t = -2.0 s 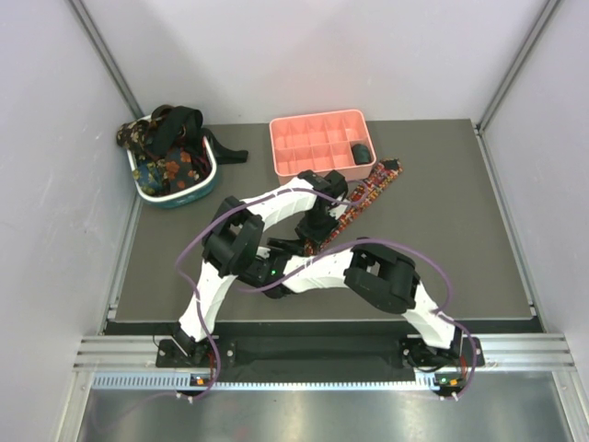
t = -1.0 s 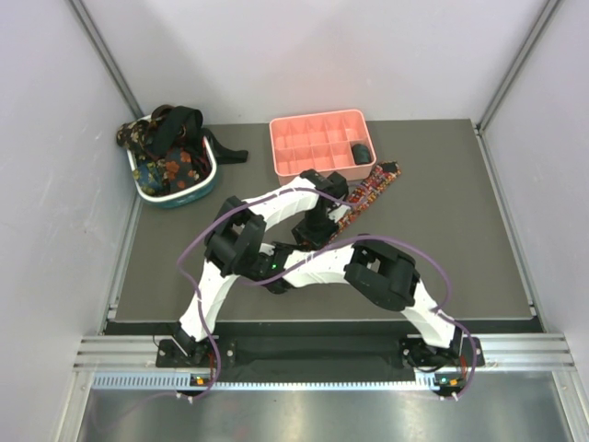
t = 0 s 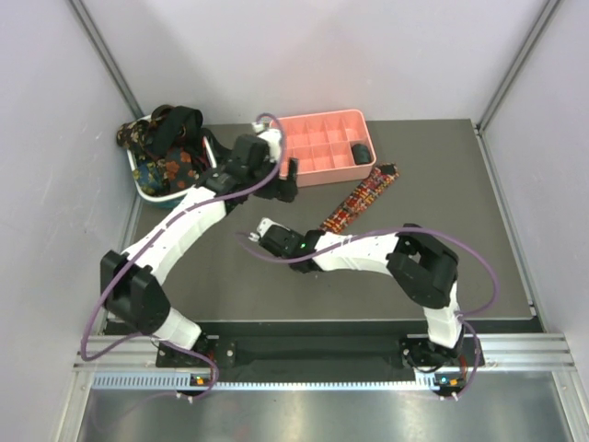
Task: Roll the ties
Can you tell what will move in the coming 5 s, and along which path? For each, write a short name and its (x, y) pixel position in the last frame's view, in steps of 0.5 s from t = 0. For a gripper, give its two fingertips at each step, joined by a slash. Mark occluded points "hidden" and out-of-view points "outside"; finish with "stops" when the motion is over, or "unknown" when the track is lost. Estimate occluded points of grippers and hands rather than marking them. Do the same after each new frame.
robot's left gripper: (266, 185)/(296, 192) (230, 196)/(259, 186) (236, 212)/(264, 205) (252, 224)/(278, 221) (267, 233)/(292, 236) (288, 233)/(308, 248) (298, 231)/(316, 247) (307, 237)/(323, 255) (307, 236)/(321, 251) (311, 239)/(319, 248) (312, 239)/(320, 248)
robot's right gripper: (305, 250)/(308, 244) (308, 243)/(311, 238) (303, 249)/(306, 245) (302, 250)/(306, 248) (308, 246)/(310, 245) (310, 244)/(312, 244) (310, 241)/(313, 241) (311, 241)/(314, 241) (311, 241)/(314, 241) (312, 240)/(316, 240) (314, 239)/(319, 238)

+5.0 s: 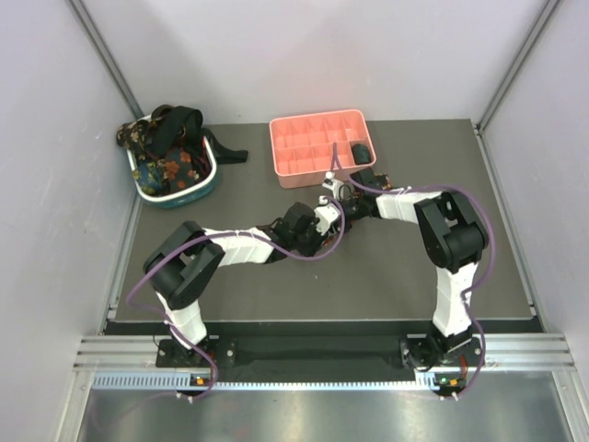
robot's right gripper: (314, 239)/(319, 238) (335, 224)/(341, 224) (337, 248)/(346, 244) (309, 280)/(320, 268) (291, 281)/(298, 265) (293, 263)/(298, 247) (299, 257)/(304, 242) (303, 257)/(307, 242) (309, 252)/(312, 241) stops

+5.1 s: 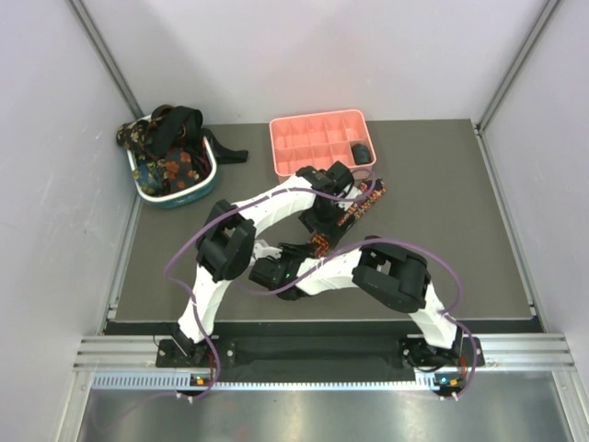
red patterned tie: (347, 216) (347, 216) (346, 216) (344, 217) (337, 218) (327, 219) stops
robot's left gripper: (312, 232)/(332, 247) (264, 191)/(293, 196) (245, 214)/(274, 208) (248, 220)/(274, 215) (270, 230)/(295, 237) (273, 233)/(297, 244) (286, 238)/(308, 256) (294, 234)/(315, 253) (298, 238)/(312, 251) (301, 242)/(311, 251) (299, 245)/(310, 253)

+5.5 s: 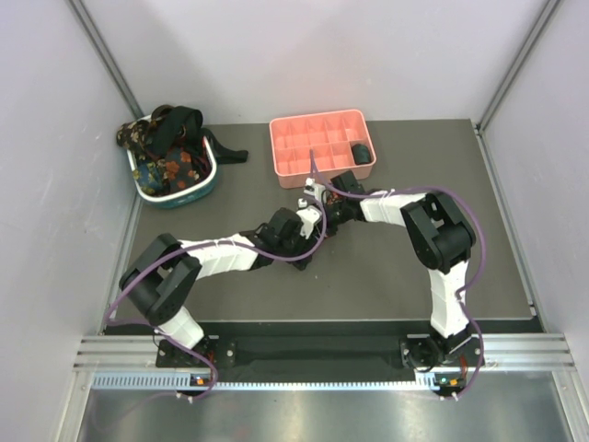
red patterned tie: (327, 219) (327, 219) (327, 219) (327, 219) (327, 219) (327, 219) (327, 219) (327, 219) (329, 222) (342, 225) (362, 228)
robot's left gripper: (293, 247)/(311, 260) (291, 240)/(311, 255) (300, 240)/(312, 250) (301, 241)/(311, 249) (301, 242)/(311, 250) (301, 244)/(311, 252) (301, 246)/(312, 254) (301, 246)/(312, 254) (301, 246)/(312, 254) (315, 246)/(325, 254) (334, 248)/(341, 258)
robot's right gripper: (301, 246)/(305, 244) (301, 246)/(304, 244) (300, 244)/(304, 242) (301, 242)/(307, 239) (314, 227)/(322, 225) (345, 202)/(356, 203) (353, 202)/(363, 204) (342, 194)/(352, 196) (354, 196)/(354, 196) (381, 206)/(381, 206) (404, 211)/(404, 211)

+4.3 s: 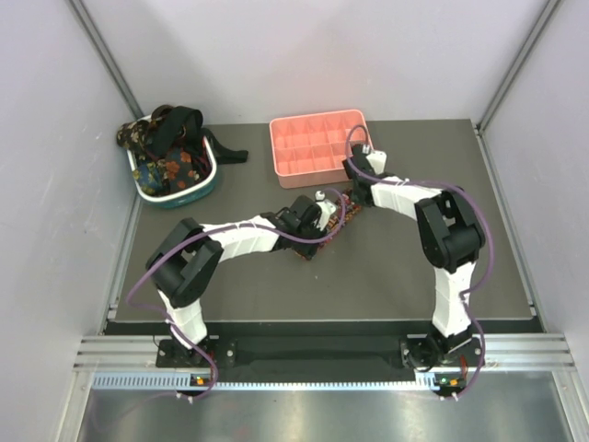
red patterned tie: (332, 224) (361, 227) (362, 228) (363, 228) (363, 228) (362, 229) stops
robot's left gripper: (305, 246)/(315, 254) (332, 247)/(340, 257) (333, 248)/(341, 258) (332, 248)/(340, 259) (332, 249)/(340, 259) (330, 251)/(338, 261) (326, 255)/(335, 265) (325, 255)/(334, 265) (326, 254)/(335, 265) (325, 253)/(335, 265) (327, 243)/(344, 263)
robot's right gripper: (365, 200)/(366, 200) (403, 212)/(403, 212) (401, 207)/(411, 211) (409, 214)/(426, 220) (357, 262)/(373, 258) (327, 299)/(339, 288) (303, 285)/(312, 272) (315, 264)/(321, 249) (324, 258)/(329, 245) (328, 254)/(331, 248) (329, 254)/(331, 248)

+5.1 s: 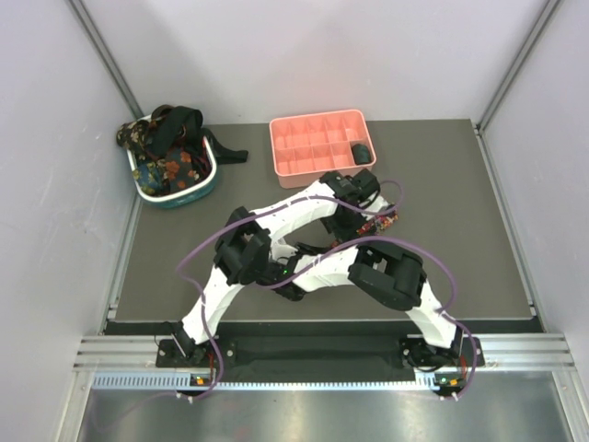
robot's left gripper: (331, 233)/(349, 254) (283, 183)/(313, 190) (260, 204)/(288, 199) (265, 215)/(292, 213) (298, 219)/(321, 232) (318, 227)/(335, 248) (333, 227)/(348, 250) (338, 235)/(350, 255) (339, 238)/(349, 254) (342, 239)/(350, 251) (339, 241)/(346, 253)
robot's right gripper: (329, 254)/(331, 248) (329, 254)/(333, 248) (330, 251)/(335, 246) (330, 246)/(336, 242) (335, 242)/(340, 240) (337, 241)/(341, 240) stops

